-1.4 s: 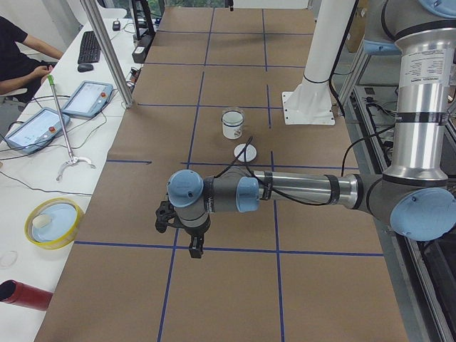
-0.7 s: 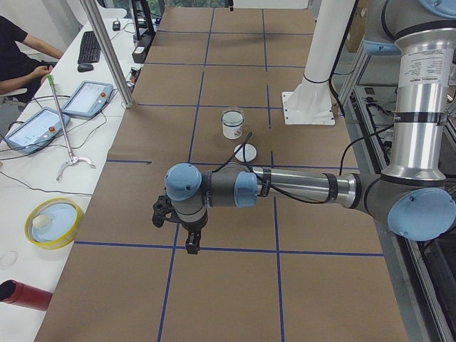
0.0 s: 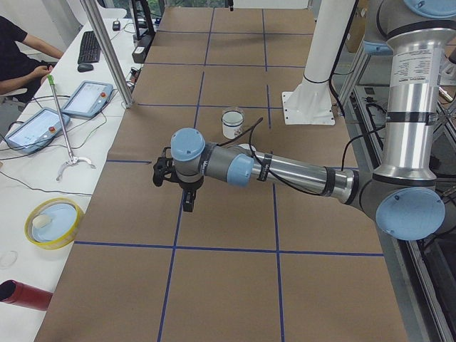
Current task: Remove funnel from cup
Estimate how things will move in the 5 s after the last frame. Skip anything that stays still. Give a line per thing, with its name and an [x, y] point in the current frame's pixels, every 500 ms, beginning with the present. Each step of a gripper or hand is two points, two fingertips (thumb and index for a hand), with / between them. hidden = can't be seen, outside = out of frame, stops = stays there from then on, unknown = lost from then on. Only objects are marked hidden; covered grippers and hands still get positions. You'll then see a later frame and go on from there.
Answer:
clear glass funnel: [232, 116] [232, 116] [232, 116] [232, 116] [232, 116] [230, 112] [225, 105] [220, 99] [203, 104] [178, 120] [173, 127]
person's hand: [48, 67]/[53, 69] [62, 66]/[67, 68] [75, 64]/[81, 67] [81, 64]/[87, 67] stops
robot's left gripper: [191, 209]/[195, 185] [208, 148]/[204, 130] [224, 112]/[216, 99] [233, 113]/[225, 102] [230, 115]/[224, 106] [231, 115]/[227, 108] [230, 108]/[229, 107] [227, 93]/[227, 92] [193, 95]/[192, 95] [171, 110]/[171, 110] [165, 119]/[165, 118]

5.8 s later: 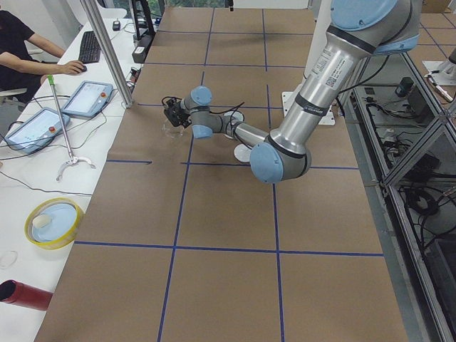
white round lid: [245, 152] [245, 152] [245, 152] [245, 152] [245, 142] [246, 131] [246, 120] [241, 118] [235, 117] stops
robot's left gripper: [179, 124]/[170, 111] [206, 136]/[197, 122] [237, 149]/[228, 136] [249, 154]/[240, 143] [247, 152]/[243, 146] [248, 140]/[244, 135] [247, 119]/[243, 115] [241, 112]/[237, 108] [234, 114]/[231, 110] stops

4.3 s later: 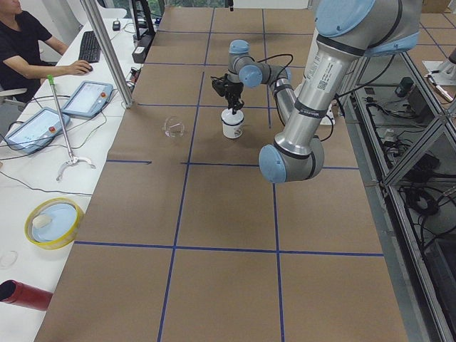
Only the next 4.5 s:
robot's left gripper: [234, 114]/[231, 110] [234, 115]/[231, 111] [229, 115]/[222, 103] [201, 132]/[202, 117] [183, 198]/[190, 176] [197, 247]/[204, 220] [203, 251]/[205, 224] stops

